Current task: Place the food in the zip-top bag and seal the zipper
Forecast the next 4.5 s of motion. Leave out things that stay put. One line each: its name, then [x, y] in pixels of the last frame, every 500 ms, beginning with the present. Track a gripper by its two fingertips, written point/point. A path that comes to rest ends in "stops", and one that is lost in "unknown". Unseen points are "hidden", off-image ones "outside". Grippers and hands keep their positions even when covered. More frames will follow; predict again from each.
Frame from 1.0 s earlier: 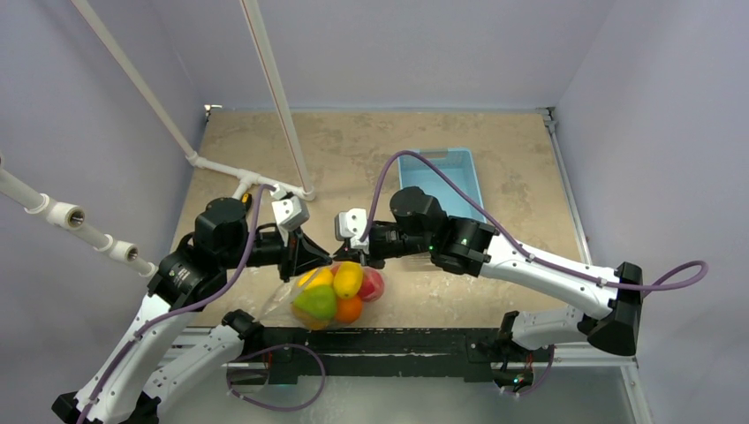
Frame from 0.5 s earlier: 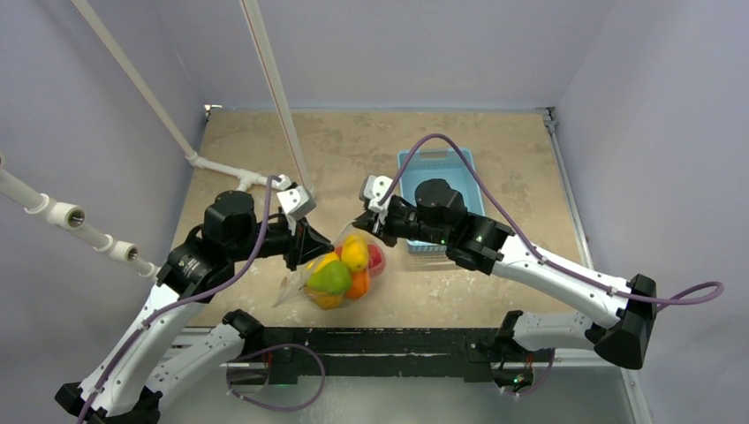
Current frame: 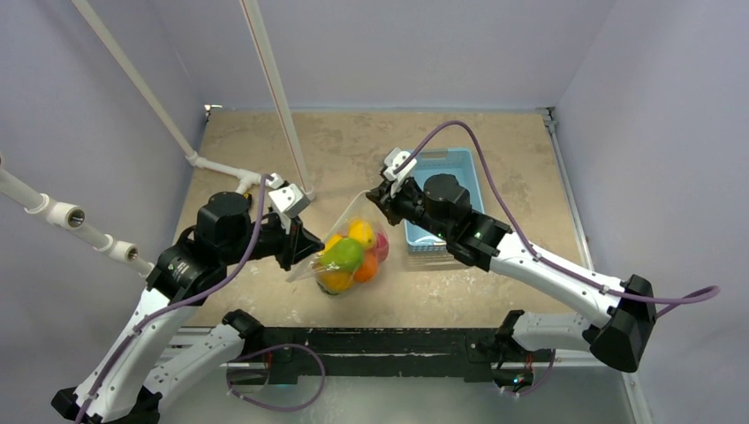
clear polka-dot zip-top bag of toy food: [346, 251] [345, 233] [341, 232] [344, 220] [343, 208] [356, 229] [368, 249] [377, 268] stops
robot's left gripper: [323, 245]/[324, 245] [303, 248]/[304, 248] [296, 243]/[296, 243] [296, 222]/[297, 222] [295, 214]/[296, 214] [315, 224]/[315, 224] [323, 232]/[329, 235] [313, 229]/[338, 240] [297, 201]/[331, 207] [290, 191]/[326, 195]
robot's right gripper: [367, 192]/[367, 192] [374, 174]/[374, 174] [372, 174]/[372, 174] [372, 163]/[372, 163] [372, 172]/[372, 172] [379, 203]/[392, 190] [380, 208]/[399, 188] [384, 198]/[409, 174] [404, 158]/[437, 145] [438, 140]/[474, 131]

